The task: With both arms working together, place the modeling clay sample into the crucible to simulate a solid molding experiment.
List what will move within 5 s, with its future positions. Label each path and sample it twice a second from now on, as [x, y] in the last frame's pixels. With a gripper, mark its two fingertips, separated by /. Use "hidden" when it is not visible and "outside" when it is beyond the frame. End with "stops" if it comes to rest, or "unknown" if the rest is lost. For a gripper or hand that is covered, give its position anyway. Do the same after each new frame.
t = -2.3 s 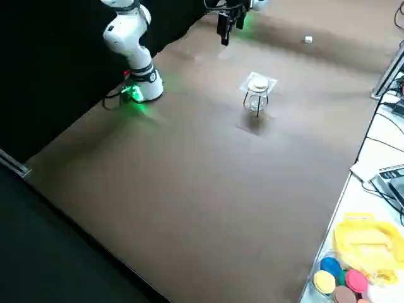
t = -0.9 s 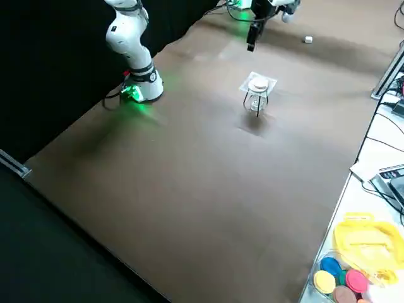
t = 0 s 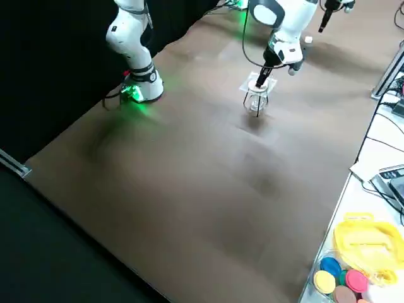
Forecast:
white crucible: [260, 83] [260, 83] [260, 83] [260, 83] [260, 83] [260, 83] [261, 80] [262, 72] [263, 64] [272, 44] [281, 34]
white modeling clay piece: [308, 39] [308, 39] [308, 39] [309, 39] [310, 39] [311, 39] [313, 38] [317, 35] [321, 32] [325, 28] hidden
robot's left gripper: [321, 31]/[324, 22] [312, 41]/[312, 33] [308, 42]/[309, 35] [307, 43]/[308, 36] [307, 43]/[307, 38] [308, 42]/[308, 38] [311, 42]/[310, 38] [318, 38]/[317, 35] [321, 35]/[320, 32] [323, 33]/[323, 30] [324, 21]/[324, 18]
robot's right gripper: [259, 85]/[264, 74] [258, 85]/[262, 78] [255, 87]/[259, 81] [254, 89]/[258, 84] [255, 88]/[257, 85] [255, 87]/[257, 85] [256, 87]/[256, 85] [255, 85]/[256, 84] [259, 72]/[259, 71] [270, 45]/[270, 45] [276, 39]/[277, 39]

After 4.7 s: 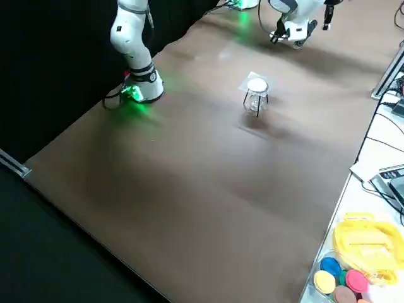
white crucible: [276, 36] [284, 34] [289, 31] [289, 29] [290, 25] [292, 22] [293, 20] [294, 20] [295, 20] [294, 27] [293, 35]
robot's left gripper: [325, 30]/[325, 27] [320, 17]/[320, 13] [309, 17]/[309, 14] [310, 16]/[307, 13] [309, 17]/[305, 13] [309, 18]/[304, 15] [307, 20]/[302, 17] [306, 21]/[301, 17] [312, 20]/[300, 13] [324, 9]/[312, 4] outside
robot's right gripper: [273, 40]/[273, 39] [280, 38]/[280, 38] [286, 36]/[287, 35] [286, 32]/[287, 32] [287, 28]/[288, 27] [292, 23]/[292, 22] [293, 22]/[293, 21] [294, 22]/[295, 22] [295, 23]/[295, 22] [297, 25]/[297, 25] [296, 37]/[296, 36]

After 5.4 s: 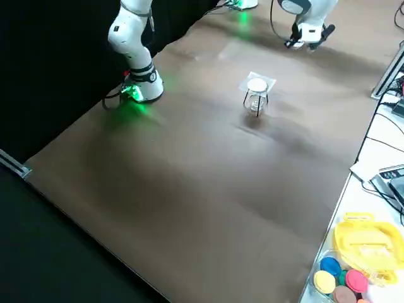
white crucible: [293, 42] [280, 62] [272, 73] [265, 79] [262, 81] stops
robot's right gripper: [289, 47]/[290, 46] [276, 67]/[277, 66] [265, 78]/[265, 77] [259, 83]/[259, 82] [258, 83]/[258, 82] [257, 86]/[257, 85] [256, 86]/[257, 84] [255, 88]/[259, 82] [255, 89]/[258, 83] [254, 91]/[257, 86] [257, 82]/[260, 75]

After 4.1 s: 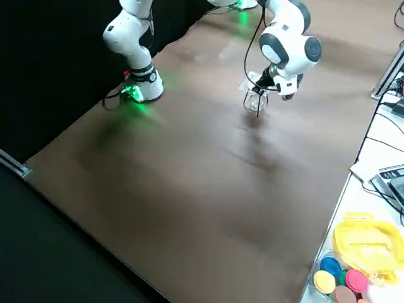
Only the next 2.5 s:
robot's right gripper: [255, 90]/[258, 84] [254, 91]/[258, 86] [259, 80]/[262, 73] [262, 62]/[265, 54] [251, 38]/[255, 31] [244, 43]/[250, 29]

